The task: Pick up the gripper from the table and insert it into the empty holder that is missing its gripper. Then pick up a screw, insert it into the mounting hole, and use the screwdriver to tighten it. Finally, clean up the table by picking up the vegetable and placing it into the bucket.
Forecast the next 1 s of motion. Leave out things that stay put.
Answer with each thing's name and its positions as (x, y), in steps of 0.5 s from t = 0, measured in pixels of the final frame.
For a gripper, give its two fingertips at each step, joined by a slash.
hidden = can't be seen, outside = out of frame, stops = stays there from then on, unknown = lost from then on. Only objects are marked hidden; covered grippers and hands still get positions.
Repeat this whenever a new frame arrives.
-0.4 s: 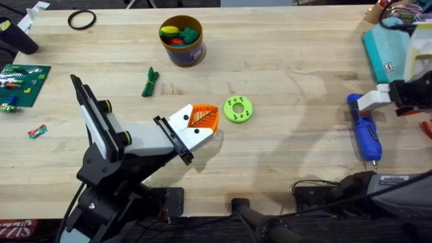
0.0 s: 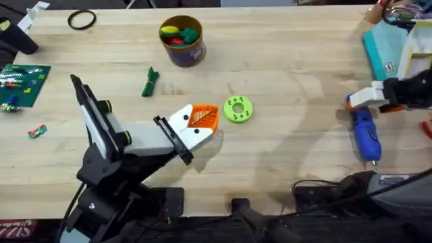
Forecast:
right gripper: (348, 108)/(384, 111) (343, 117)/(375, 119) (342, 118)/(373, 119)

